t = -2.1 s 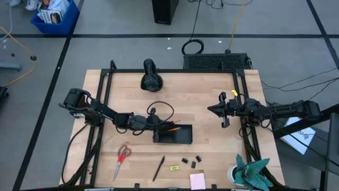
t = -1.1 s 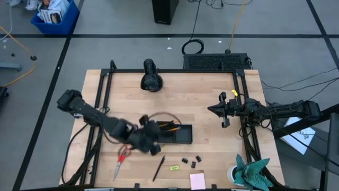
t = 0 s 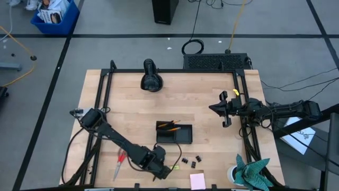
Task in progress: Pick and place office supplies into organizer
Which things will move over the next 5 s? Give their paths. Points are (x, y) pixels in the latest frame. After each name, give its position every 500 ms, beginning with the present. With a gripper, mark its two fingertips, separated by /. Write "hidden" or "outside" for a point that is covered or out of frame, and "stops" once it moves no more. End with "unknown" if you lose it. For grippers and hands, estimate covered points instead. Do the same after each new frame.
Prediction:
robot's left gripper: (161, 165)/(162, 166) (160, 155)/(166, 161) (159, 157)/(164, 163) (159, 161)/(163, 165) (160, 161)/(161, 162) (167, 152)/(167, 153) (178, 139)/(178, 139) (176, 116)/(176, 117) (176, 120)/(177, 121) (172, 123)/(172, 123) (171, 124)/(172, 124)

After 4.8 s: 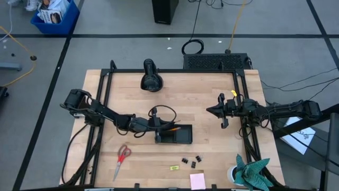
robot's left gripper: (172, 124)/(172, 124) (171, 124)/(172, 126) (171, 123)/(172, 127) (175, 128)/(176, 131) (162, 117)/(163, 117) (159, 114)/(159, 114) (160, 118)/(160, 118) (162, 122)/(162, 122) (160, 116)/(160, 116) (160, 119)/(160, 119) (165, 130)/(165, 130)

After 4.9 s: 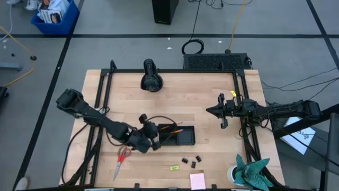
robot's left gripper: (163, 126)/(163, 126) (173, 148)/(173, 148) (177, 160)/(177, 160) (160, 157)/(160, 157) (149, 158)/(149, 158) (128, 158)/(129, 159) (124, 154)/(128, 156) (120, 152)/(128, 155) (122, 153)/(129, 156) (123, 153)/(130, 156) (125, 151)/(132, 154)

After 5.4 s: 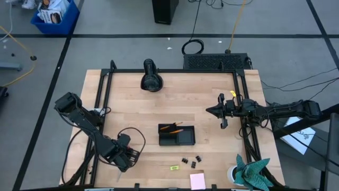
red-handled scissors: (124, 162) (124, 162) (124, 161) (132, 154) (141, 143) (151, 137) (163, 132) (174, 127) (171, 128) stops
robot's left gripper: (126, 151)/(131, 153) (126, 150)/(131, 152) (127, 152)/(132, 154) (137, 147)/(138, 147) (148, 137)/(148, 137) (163, 125)/(163, 126) (179, 115)/(180, 116) (179, 122)/(180, 122) (175, 123)/(175, 124) (173, 124)/(173, 125) (173, 124)/(174, 127)

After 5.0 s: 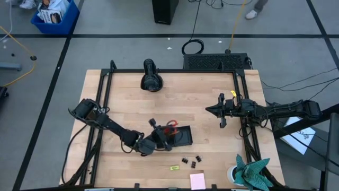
robot's left gripper: (173, 124)/(174, 127) (173, 122)/(176, 128) (171, 123)/(174, 128) (170, 125)/(172, 129) (171, 153)/(171, 153) (168, 154)/(168, 154) (166, 147)/(166, 147) (170, 152)/(170, 152) (175, 161)/(175, 162) (174, 165)/(175, 173) (174, 164)/(176, 173)

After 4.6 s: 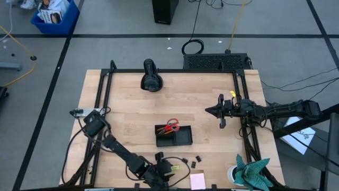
robot's left gripper: (174, 166)/(175, 175) (174, 164)/(175, 172) (173, 168)/(173, 169) (170, 168)/(170, 169) (174, 166)/(174, 168) (177, 160)/(178, 163) (172, 158)/(173, 158) (160, 147)/(160, 147) (151, 149)/(151, 149) stops
robot's right gripper: (206, 110)/(206, 110) (206, 110)/(206, 110) (206, 110)/(206, 110) (206, 110)/(206, 110) (205, 110)/(205, 110) (205, 116)/(205, 114) (210, 135)/(208, 132) (195, 150)/(194, 146) (185, 157)/(184, 151) (186, 162)/(186, 155) (183, 161)/(183, 154)

